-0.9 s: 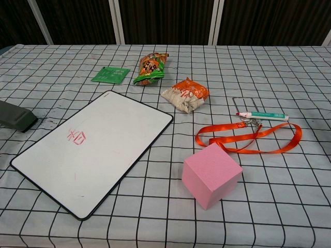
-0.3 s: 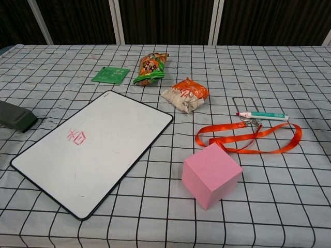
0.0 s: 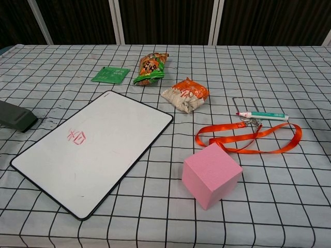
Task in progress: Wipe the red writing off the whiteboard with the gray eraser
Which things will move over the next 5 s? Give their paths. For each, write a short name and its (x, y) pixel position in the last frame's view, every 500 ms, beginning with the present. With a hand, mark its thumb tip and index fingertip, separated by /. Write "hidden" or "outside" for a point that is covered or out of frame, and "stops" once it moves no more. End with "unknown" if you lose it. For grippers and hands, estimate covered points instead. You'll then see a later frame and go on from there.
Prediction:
gray eraser: (9, 115) (9, 115) (9, 115) (9, 115) (9, 115) (10, 114) (11, 113) (9, 112) (39, 87) (82, 109) (84, 123)
five-fingered robot hand: outside outside outside (0, 112)/(12, 89) (2, 117)/(20, 97) (6, 121)/(26, 105) (7, 121)/(24, 107) (5, 119)/(21, 105) (32, 95)/(47, 80) (74, 116)/(90, 102) (77, 129)/(92, 116)

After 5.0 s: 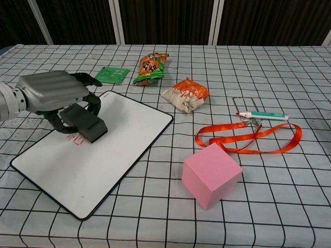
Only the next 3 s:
gray eraser: (84, 123) (69, 135) (75, 133) (76, 113) (55, 90) (19, 94) (12, 106)
five-fingered robot hand: (77, 129)/(92, 116) (61, 142)/(78, 128) (67, 139)/(84, 126) (70, 119)/(84, 106) (51, 97)/(64, 83) (15, 101)/(28, 87) (6, 113)/(26, 98)

